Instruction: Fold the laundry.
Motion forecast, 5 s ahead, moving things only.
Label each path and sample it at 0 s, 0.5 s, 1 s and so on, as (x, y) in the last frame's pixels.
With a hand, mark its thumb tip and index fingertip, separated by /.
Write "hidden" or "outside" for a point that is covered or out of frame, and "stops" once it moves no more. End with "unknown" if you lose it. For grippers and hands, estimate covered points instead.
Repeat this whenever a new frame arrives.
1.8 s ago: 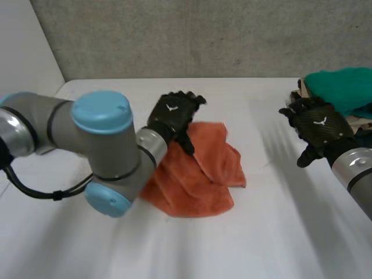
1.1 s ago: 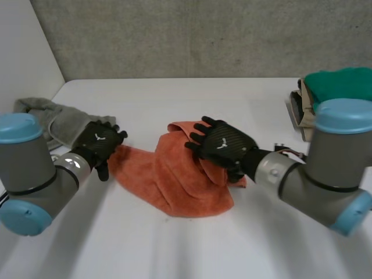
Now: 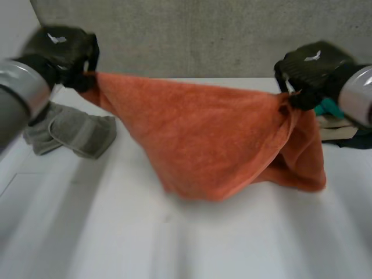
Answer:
orange towel: (212, 135) (211, 142) (210, 148) (210, 151) (212, 152) (210, 157) (209, 162) (190, 55) (202, 130) (206, 155) (200, 152)
left robot hand: (84, 88)/(92, 71) (109, 132)/(119, 107) (134, 175)/(146, 143) (149, 190)/(161, 160) (135, 173)/(145, 153) (103, 174)/(113, 156) (71, 174)/(80, 159) (37, 32)/(45, 27) (75, 113)/(82, 97) (84, 142)/(90, 122) (72, 135)/(78, 111)
right robot hand: (292, 103)/(285, 92) (288, 136)/(274, 109) (283, 169)/(263, 127) (285, 184)/(262, 133) (298, 175)/(276, 130) (311, 167)/(290, 136) (324, 160)/(303, 143) (313, 68)/(303, 48) (297, 148)/(275, 111) (286, 179)/(256, 147) (299, 163)/(275, 140)

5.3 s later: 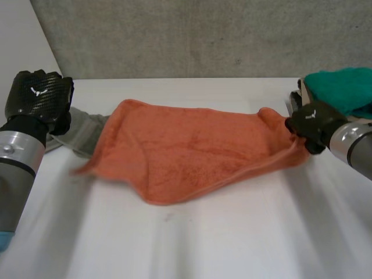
orange towel: (195, 149) (197, 161) (198, 162) (200, 159) (200, 159) (200, 159) (204, 156) (209, 152) (209, 151) (208, 154) (207, 158)
left robot hand: (64, 129)/(70, 103) (82, 156)/(90, 128) (95, 180)/(102, 151) (93, 188)/(100, 157) (105, 196)/(115, 166) (118, 199)/(130, 174) (120, 190)/(133, 170) (117, 180)/(130, 159) (115, 178)/(128, 157) (113, 175)/(126, 156) (111, 172)/(123, 154)
right robot hand: (309, 149)/(292, 131) (298, 194)/(277, 174) (298, 206)/(272, 187) (320, 174)/(304, 159) (334, 171)/(322, 148) (333, 179)/(315, 150) (316, 183)/(287, 157) (305, 174)/(281, 155) (297, 171)/(277, 156) (306, 175)/(286, 156) (320, 180)/(299, 156)

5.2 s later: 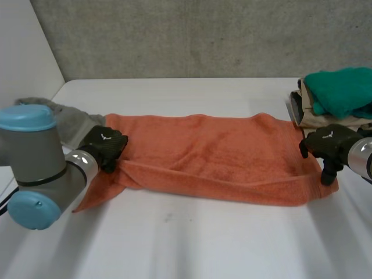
orange towel: (206, 159) (205, 160) (192, 153) (178, 145) (174, 143) (175, 143) (177, 139) (179, 135) (183, 115) (189, 72) (183, 80)
left robot hand: (110, 171)/(121, 153) (113, 179)/(123, 163) (103, 181)/(112, 160) (93, 184)/(100, 156) (82, 183)/(90, 156) (71, 177)/(81, 155) (63, 162)/(73, 142) (54, 148)/(65, 128) (44, 111)/(53, 93) (29, 39)/(35, 27) (49, 75)/(53, 61)
right robot hand: (325, 183)/(305, 156) (310, 188)/(287, 166) (307, 178)/(289, 157) (304, 168)/(290, 148) (303, 166)/(292, 146) (304, 168)/(293, 148) (306, 164)/(295, 144) (309, 160)/(297, 141) (322, 123)/(311, 108) (350, 35)/(342, 31) (324, 63)/(316, 53)

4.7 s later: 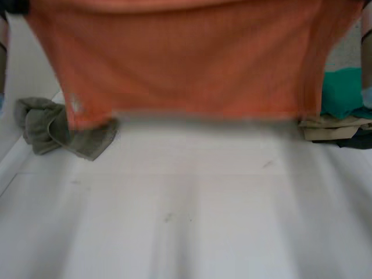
orange towel: (192, 55) (177, 96) (195, 181) (195, 164) (193, 167) (199, 168) (229, 172) (223, 175) (193, 177) (177, 180) (171, 182)
left robot hand: (23, 10)/(28, 0) (67, 117)/(70, 101) (26, 232)/(42, 210) (72, 159)/(83, 138) (87, 153)/(101, 108) (95, 165)/(110, 112) (95, 166)/(109, 113) (97, 163)/(110, 108) (99, 158)/(110, 99) (110, 169)/(118, 111) (129, 192)/(130, 137)
right robot hand: (362, 0)/(355, 0) (298, 106)/(290, 88) (362, 203)/(338, 183) (307, 138)/(295, 120) (301, 142)/(281, 106) (326, 192)/(305, 156) outside outside (245, 203)/(225, 169) (232, 203)/(212, 167) (211, 205)/(191, 165)

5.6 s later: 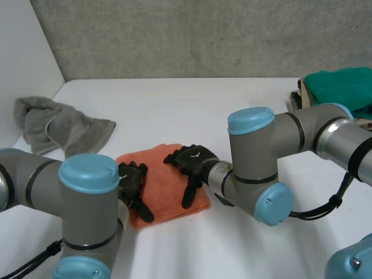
orange towel: (163, 185) (159, 184) (154, 183) (179, 163) (263, 117) (349, 74) (348, 83) stops
grey towel: (63, 129) (63, 129) (63, 129) (63, 129) (63, 129) (63, 129) (63, 129) (63, 129) (63, 128) (109, 143) (169, 166)
left robot hand: (151, 220)/(145, 169) (169, 164)/(199, 105) (184, 161)/(226, 103) (182, 156)/(224, 97) (178, 145)/(218, 82) (183, 144)/(223, 80) (186, 134)/(227, 67) (133, 89)/(156, 20) (61, 118)/(68, 83) (122, 121)/(130, 97) (186, 122)/(197, 94)
right robot hand: (186, 206)/(165, 162) (192, 221)/(163, 172) (185, 211)/(158, 165) (205, 179)/(185, 148) (243, 143)/(227, 114) outside outside outside (282, 169)/(256, 118) (282, 189)/(254, 140) (286, 185)/(260, 135)

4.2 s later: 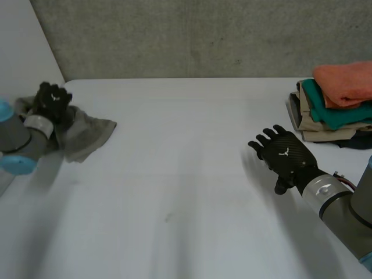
grey towel: (64, 128) (139, 154) (171, 170) (172, 173) (175, 142) (181, 92) (183, 102) (158, 148) (158, 148) (172, 149) (183, 149)
left robot hand: (65, 123)/(70, 98) (161, 120)/(170, 96) (160, 126)/(172, 90) (116, 159)/(128, 131) (100, 151)/(110, 132) (93, 106)/(101, 84) (94, 119)/(103, 99) (93, 174)/(111, 134) (106, 159)/(116, 128) (85, 143)/(94, 120) (67, 131)/(76, 114)
right robot hand: (278, 192)/(250, 144) (284, 186)/(257, 137) (284, 188)/(260, 135) (259, 200)/(239, 162) (255, 168)/(240, 142) (276, 105)/(264, 79) (279, 103)/(266, 83) (273, 176)/(255, 152) (273, 183)/(254, 158) (299, 151)/(283, 134) (321, 126)/(307, 114)

